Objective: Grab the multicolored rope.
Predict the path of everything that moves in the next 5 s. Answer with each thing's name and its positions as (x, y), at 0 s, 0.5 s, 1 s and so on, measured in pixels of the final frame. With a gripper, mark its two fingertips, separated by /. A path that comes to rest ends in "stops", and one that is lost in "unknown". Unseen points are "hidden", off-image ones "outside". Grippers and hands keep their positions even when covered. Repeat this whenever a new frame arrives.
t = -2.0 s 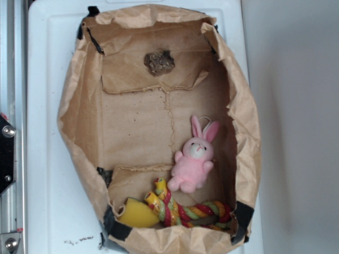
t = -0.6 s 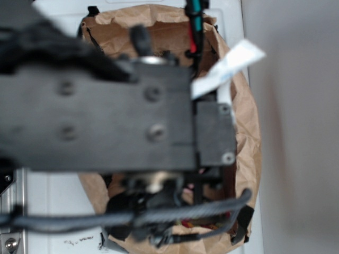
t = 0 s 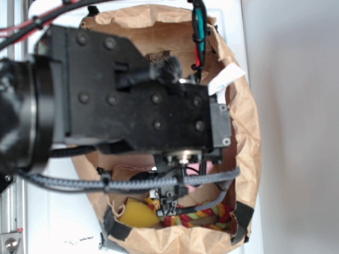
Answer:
pink plush bunny: (194, 160) (194, 160) (194, 160) (194, 160) (194, 160) (195, 160) (200, 160) (205, 161) (206, 161) stops
black robot gripper: (179, 110)/(179, 161) (179, 110)/(179, 161) (169, 147)/(167, 198) (173, 149)/(173, 200) (180, 150)/(182, 201) (182, 153)/(186, 203) (179, 161)/(181, 211) (176, 163)/(182, 212) (182, 170)/(185, 218) (187, 175)/(188, 223) (189, 174)/(193, 221)

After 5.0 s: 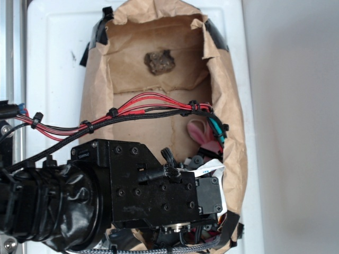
multicolored rope: (186, 211) (188, 212) (190, 212) (190, 212) (190, 212) (192, 213) (192, 213) (191, 212) (189, 210) (183, 196) hidden
pink plush bunny: (208, 161) (207, 162) (206, 165) (207, 164) (209, 163) (211, 164) (211, 164) (210, 162) (208, 160) (204, 152) (204, 152)
yellow sponge: hidden (135, 217) hidden (135, 215) (135, 215) hidden hidden hidden (131, 212) (128, 207) (128, 207)
black robot gripper: (189, 174)/(193, 221) (182, 168)/(181, 218) (177, 158)/(178, 206) (185, 167)/(191, 212) (191, 177)/(198, 217) (196, 184)/(199, 219) (196, 192)/(198, 211) (191, 194)/(191, 209) (180, 193)/(177, 205) (174, 176)/(172, 189) (183, 161)/(181, 178)

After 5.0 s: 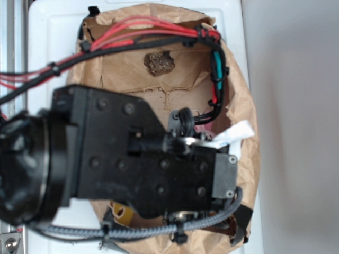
multicolored rope: hidden hidden (184, 199) hidden hidden hidden (171, 196) (175, 155) (173, 144) (171, 142) (171, 142)
pink plush bunny: (204, 152) (204, 152) (204, 152) (208, 154) (212, 155) (209, 155) (202, 153) (214, 145) (217, 143) stops
black robot gripper: (183, 161)/(181, 178) (186, 167)/(185, 191) (189, 172)/(190, 204) (193, 182)/(193, 207) (198, 193)/(197, 209) (190, 193)/(188, 207) (172, 186)/(170, 200) (172, 143)/(172, 162) (175, 143)/(172, 182) (178, 150)/(172, 207) (179, 149)/(174, 197)

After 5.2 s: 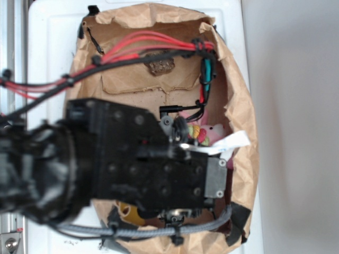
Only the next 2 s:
black robot gripper: (179, 148)/(175, 193) (188, 145)/(184, 190) (185, 142)/(179, 187) (184, 147)/(178, 178) (179, 156)/(176, 169)

